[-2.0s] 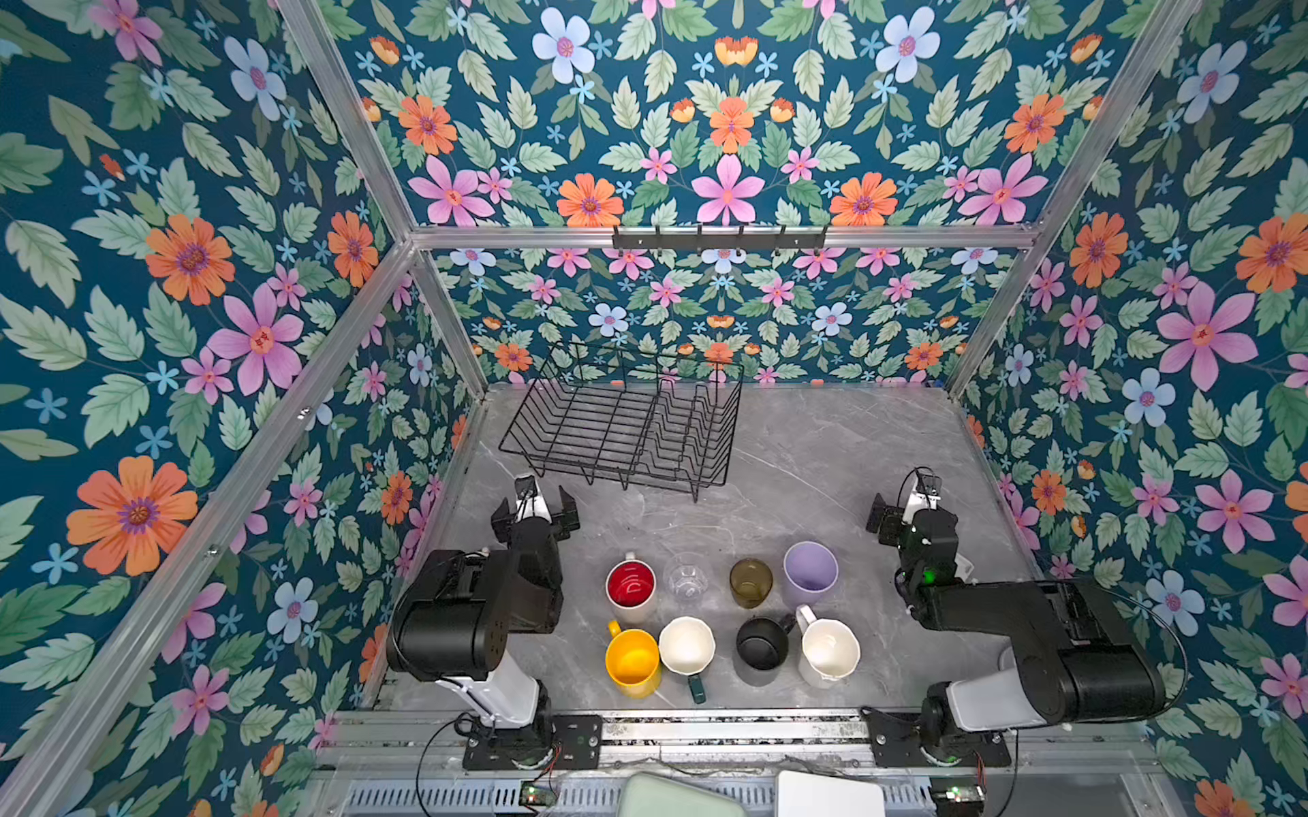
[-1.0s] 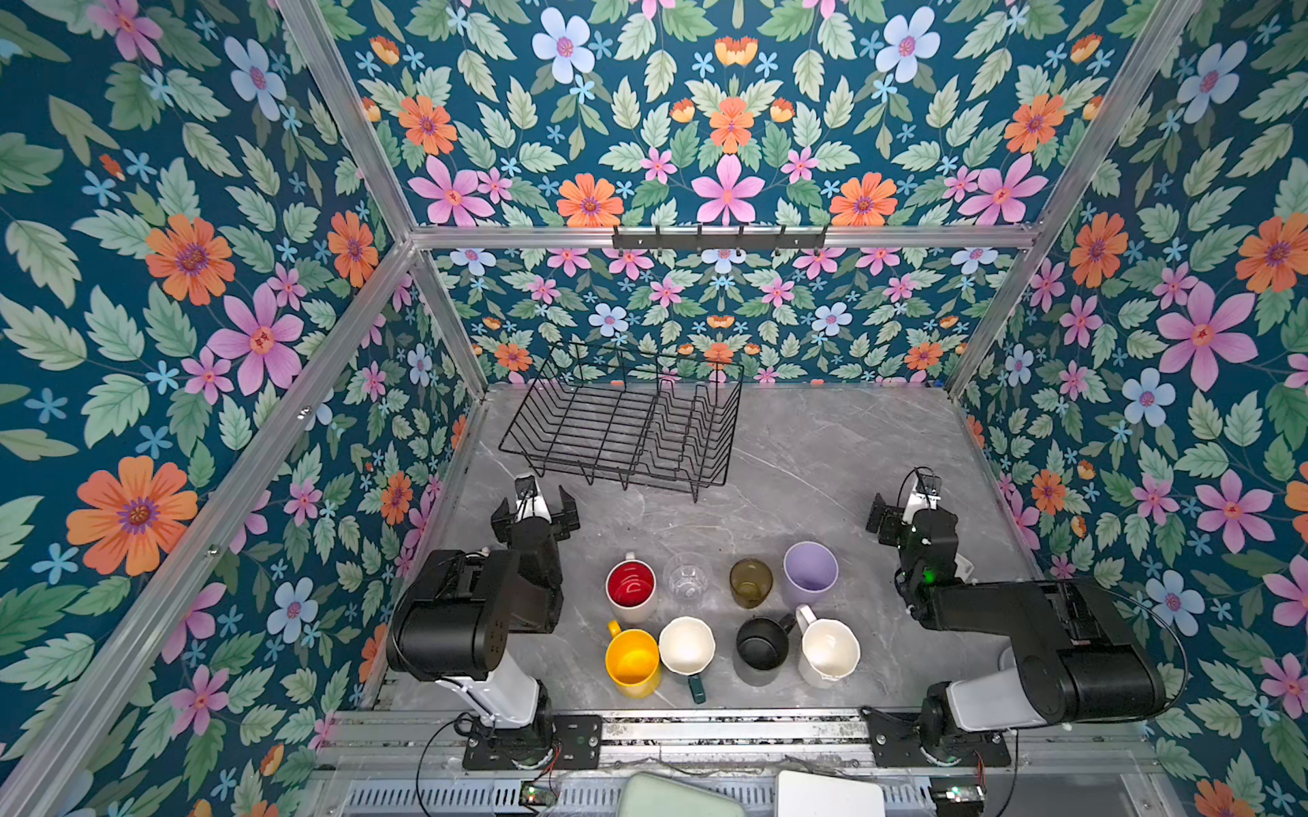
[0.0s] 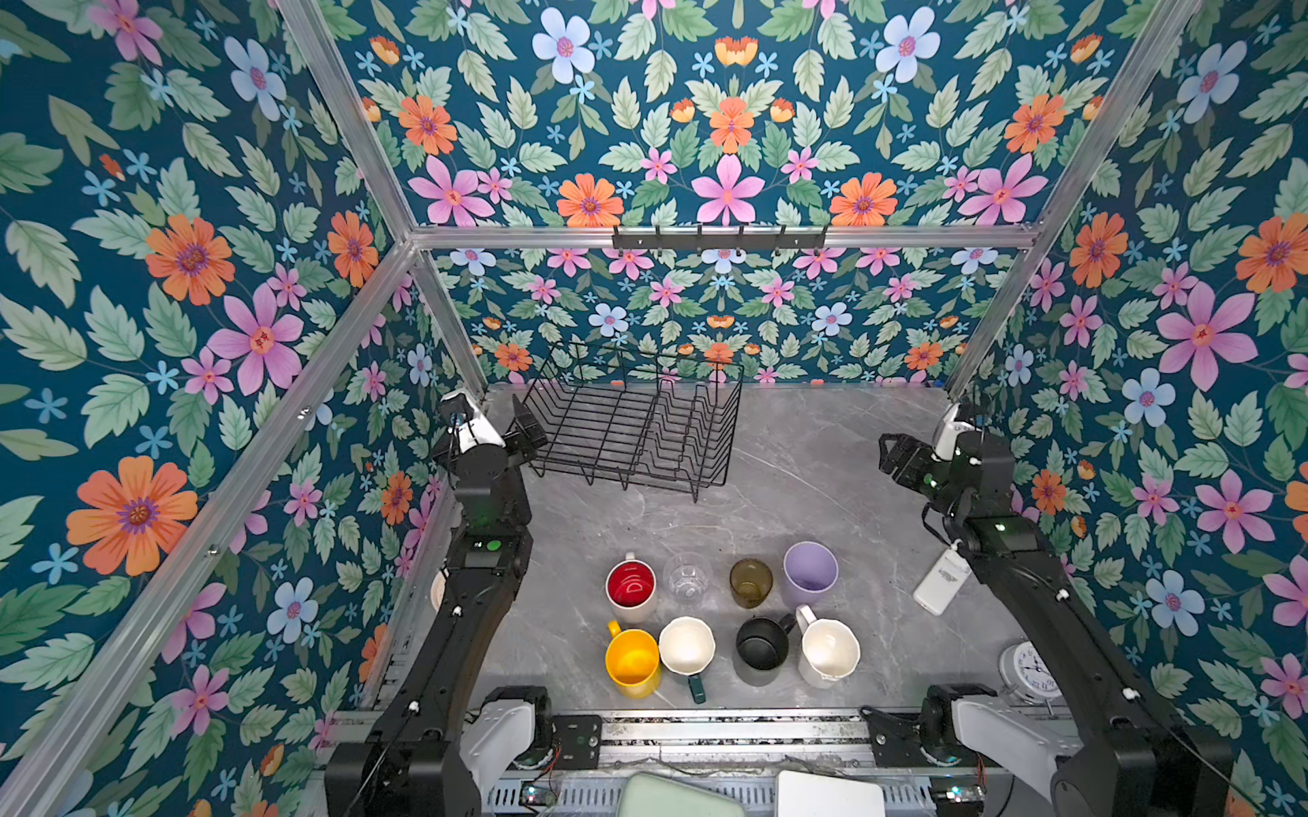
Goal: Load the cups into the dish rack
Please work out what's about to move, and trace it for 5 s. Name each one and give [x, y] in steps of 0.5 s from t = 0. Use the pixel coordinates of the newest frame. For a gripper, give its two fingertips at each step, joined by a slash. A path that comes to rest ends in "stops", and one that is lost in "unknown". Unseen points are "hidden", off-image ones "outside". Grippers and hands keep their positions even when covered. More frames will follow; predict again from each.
black wire dish rack: [627, 419] [627, 419] [627, 419] [627, 419] [629, 420] [649, 428] [674, 437] [695, 447] [707, 449] stops
robot's right gripper: [880, 437]/[917, 454] [774, 428]/[807, 437] [731, 426]/[758, 434] [724, 431]/[741, 435] [732, 432]/[742, 435] [752, 433]/[756, 434] [786, 438]/[790, 439] [805, 449]/[808, 449] [816, 451]/[819, 452] [811, 446]/[839, 449] [826, 452]/[870, 460]

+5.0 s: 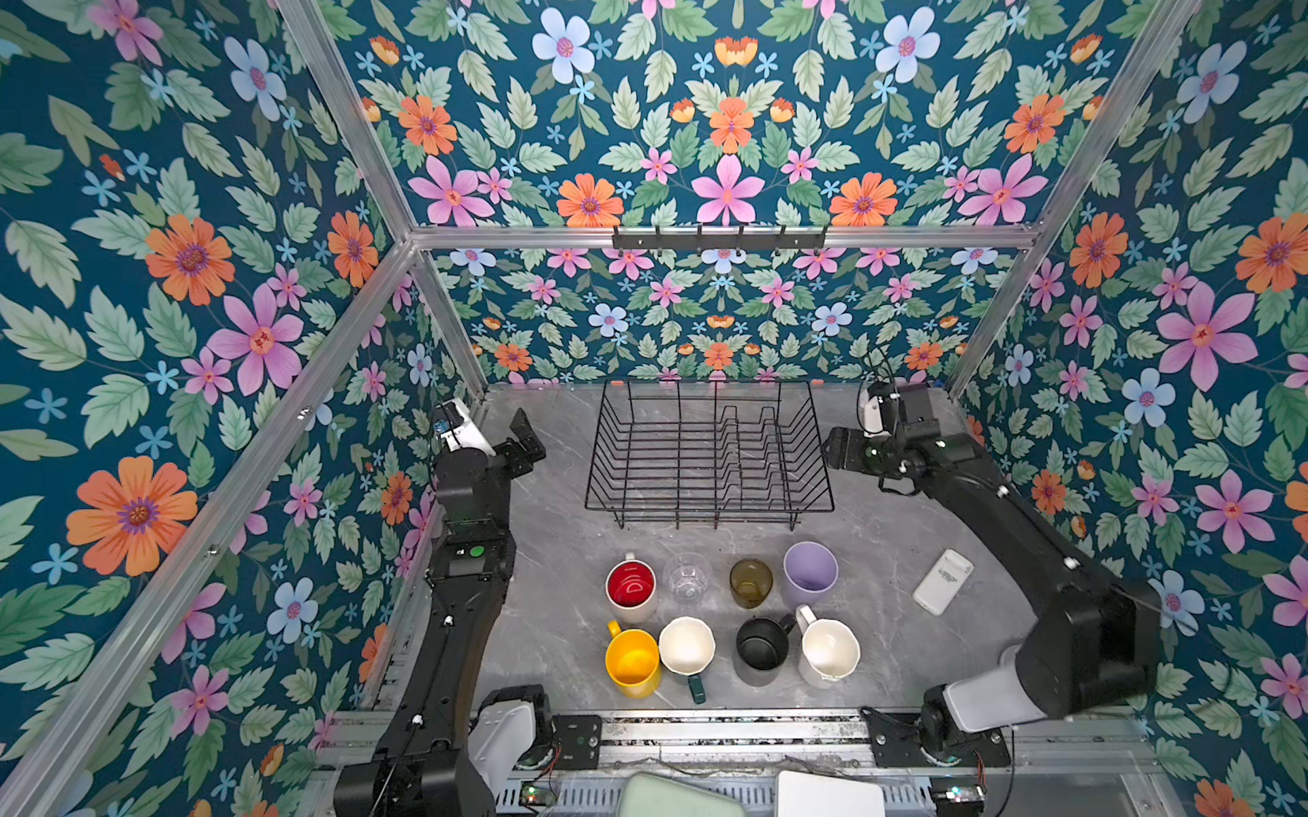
white mug with red interior: [632, 584] [632, 584] [632, 584] [632, 584] [632, 584] [632, 584] [632, 583] [631, 574] [626, 556] [625, 541] [687, 520]
robot's left gripper: [465, 434]/[520, 412] [476, 445]/[530, 424] [542, 523]/[582, 511] [582, 568]/[619, 562] [591, 580]/[624, 576] [599, 585]/[626, 582] [607, 583]/[621, 581] [610, 583]/[613, 582] [601, 557]/[605, 556] [598, 536]/[602, 537] [662, 514]/[665, 515]
robot's right gripper: [825, 449]/[867, 457] [838, 482]/[886, 492] [834, 499]/[880, 508] [835, 506]/[881, 516] [835, 507]/[880, 517] [835, 509]/[881, 518] [834, 512]/[880, 522] [834, 515]/[880, 525] [835, 509]/[881, 518] [835, 500]/[879, 508] [819, 499]/[845, 498]

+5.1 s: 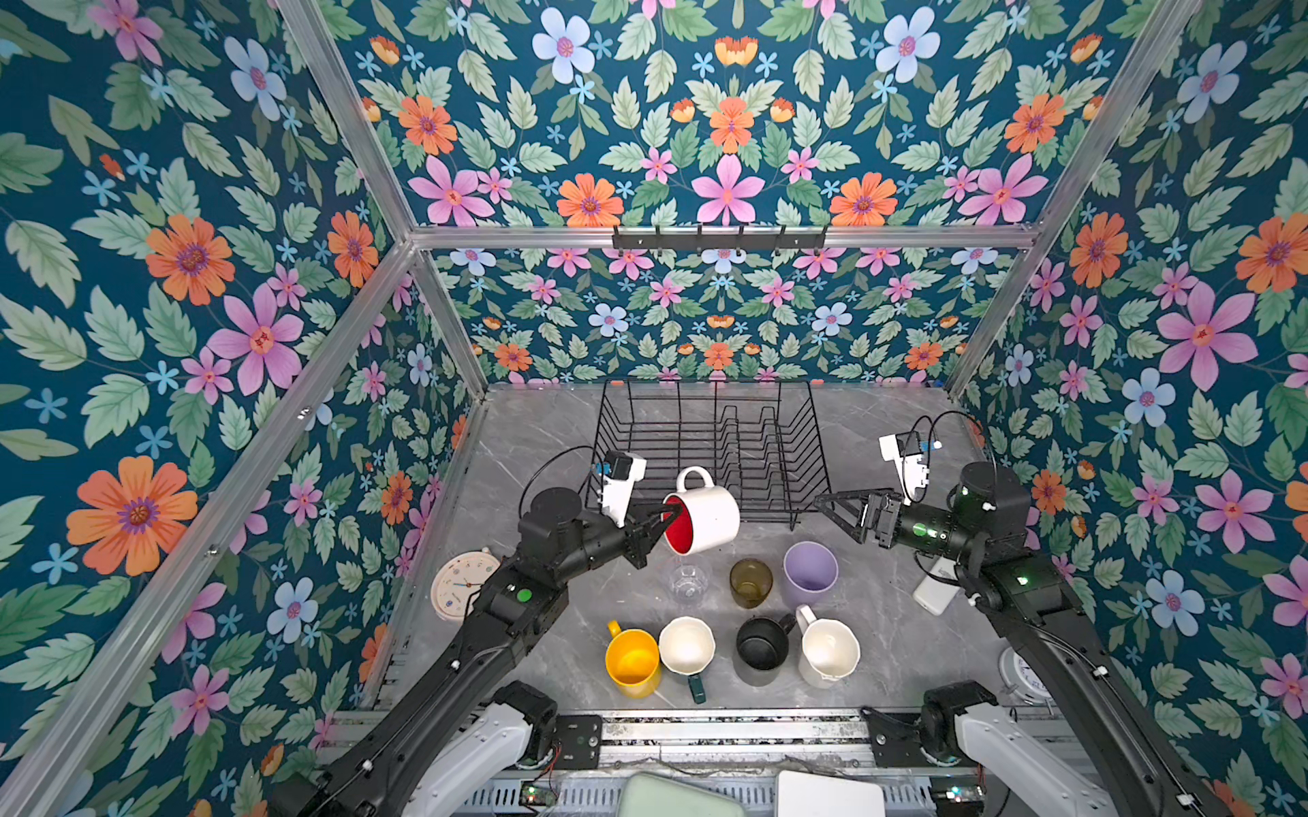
white mug with red interior: [703, 515] [732, 504] [736, 504] [736, 507] [736, 507] [734, 506] [734, 505] [734, 506] [731, 503] stops
robot's left gripper: [680, 505]/[683, 507] [714, 491]/[715, 493] stops
robot's right gripper: [816, 499]/[834, 496] [805, 501]/[806, 495] [780, 507]/[781, 498] [760, 513]/[761, 504] [737, 516]/[741, 506] stops

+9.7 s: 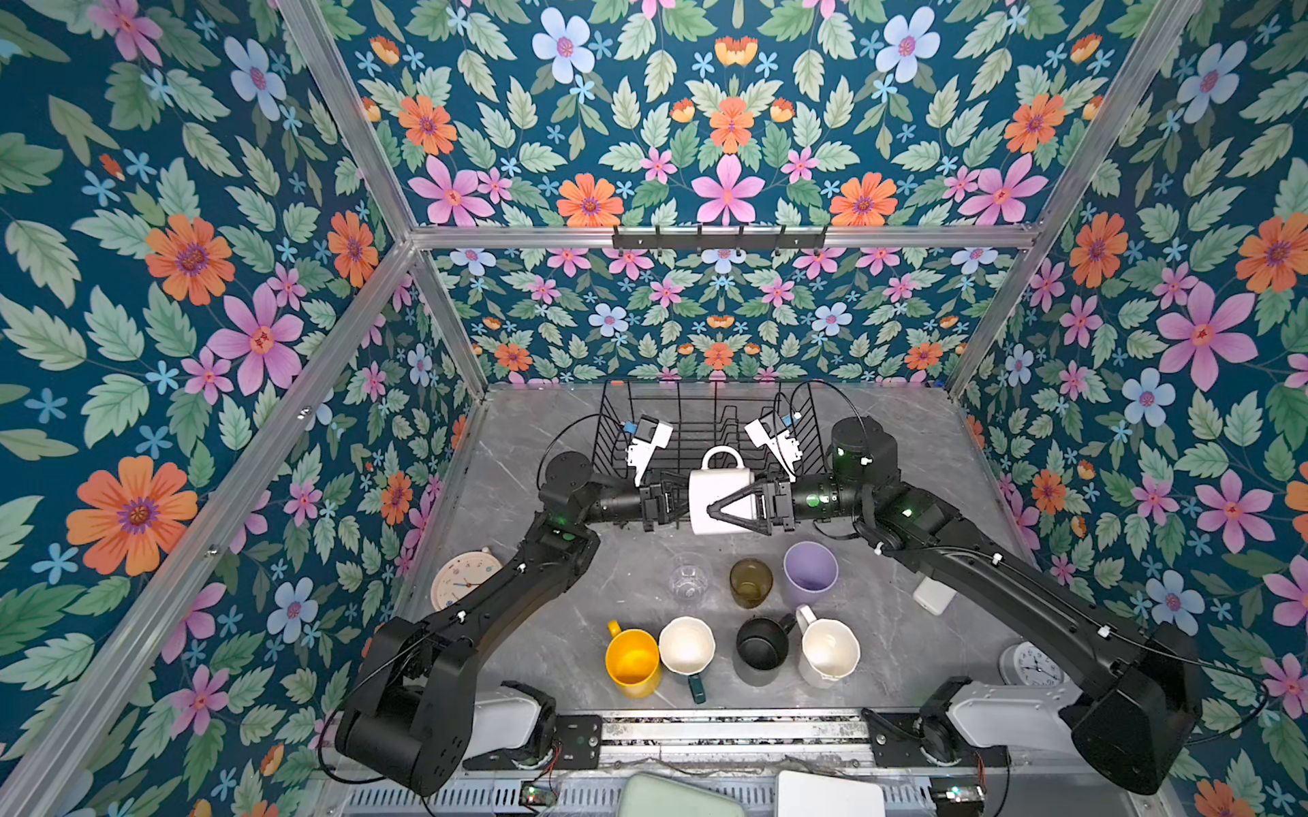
white mug with red interior: [723, 496] [728, 498] [744, 490] [760, 466] [777, 441] [786, 425] [783, 422] [780, 420] [778, 424] stops
robot's left gripper: [716, 487]/[716, 489] [715, 481]/[717, 486] [700, 466]/[710, 480] [621, 445]/[654, 449] [557, 434]/[612, 435] [544, 435]/[601, 437] stops
robot's right gripper: [711, 509]/[719, 499] [714, 506]/[727, 497] [731, 498]/[750, 492] [773, 459]/[804, 463] [770, 430]/[810, 437] [770, 419]/[810, 425] [766, 409]/[806, 413] [763, 418]/[802, 421] [762, 426]/[800, 428] stops

